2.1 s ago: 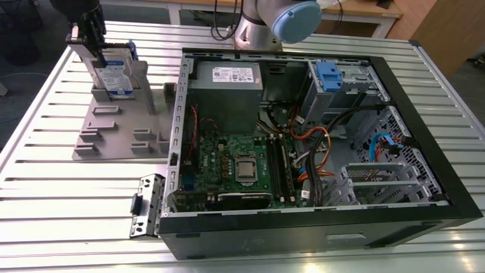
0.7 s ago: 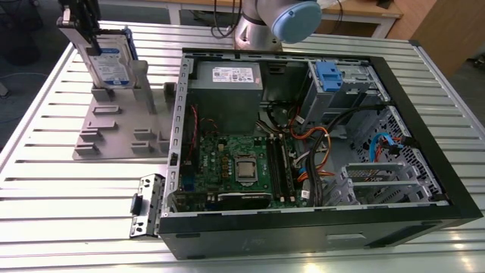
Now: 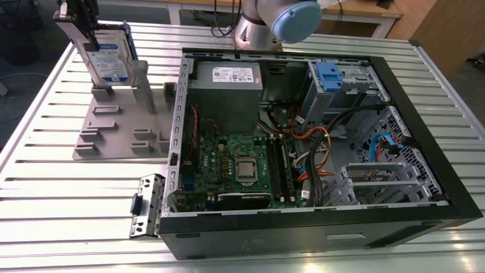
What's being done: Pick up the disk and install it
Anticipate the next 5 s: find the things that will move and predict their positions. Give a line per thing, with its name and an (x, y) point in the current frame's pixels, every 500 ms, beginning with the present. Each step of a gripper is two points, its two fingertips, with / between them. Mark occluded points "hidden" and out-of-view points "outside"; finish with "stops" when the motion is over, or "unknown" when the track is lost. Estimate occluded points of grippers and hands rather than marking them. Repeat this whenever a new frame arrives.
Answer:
hard disk in blue caddy: (106, 56) (106, 54) (105, 53) (104, 51) (103, 49) (102, 47) (102, 47) (102, 46) (101, 44) (100, 42) (99, 40)
gripper: (99, 44)/(96, 52) (98, 42)/(95, 50) (97, 40)/(94, 48) (97, 38)/(93, 46) (96, 36)/(92, 44) (95, 34)/(91, 42) (94, 33)/(91, 40) (94, 32)/(91, 40) (94, 31)/(90, 39) (93, 29)/(89, 37) (92, 26)/(88, 34)

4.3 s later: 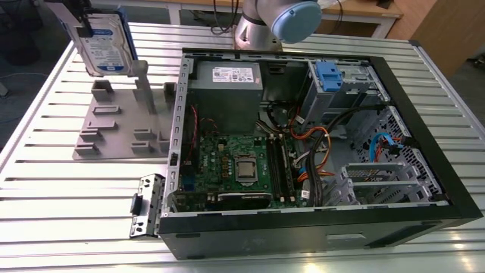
hard disk in blue caddy: (101, 43) (100, 41) (99, 39) (97, 37) (97, 34) (96, 32) (95, 29) (94, 27) (94, 25) (93, 23) (93, 21)
gripper: (93, 30)/(90, 38) (92, 27)/(89, 35) (91, 25)/(87, 32) (90, 22)/(86, 30) (88, 19)/(84, 26) (87, 15)/(83, 23) (86, 12)/(81, 20) (84, 8)/(80, 16) (82, 4)/(78, 12) outside/(76, 7) outside/(74, 3)

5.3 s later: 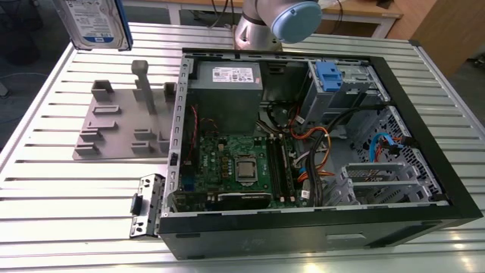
hard disk in blue caddy: (92, 20) (92, 18) (91, 16) (90, 15) (89, 13) (88, 11) (88, 9) (87, 8) (87, 7) (88, 6) (91, 6)
gripper: outside/(73, 1) outside outside outside outside outside outside outside stops

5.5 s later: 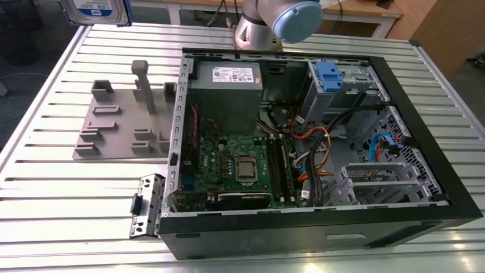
hard disk in blue caddy: (94, 6) (101, 6) (107, 7) (113, 7) (118, 8) (124, 8) (131, 8) (137, 8) (142, 8) (148, 8) (154, 8)

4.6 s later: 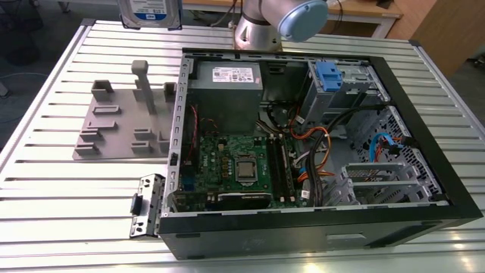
hard disk in blue caddy: (149, 8) (156, 8) (163, 9) (170, 9) (177, 9) (184, 9) (191, 9) (196, 9) (202, 10) (208, 10) (214, 10)

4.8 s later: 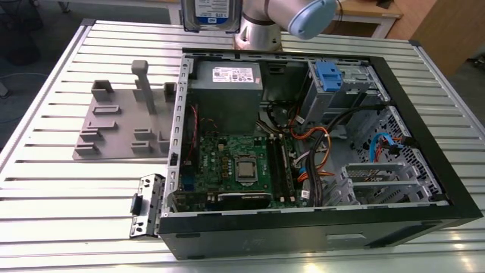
hard disk in blue caddy: (211, 10) (219, 10) (225, 11) (229, 12) (234, 12) (237, 13) (238, 14) (239, 16) (240, 17) stops

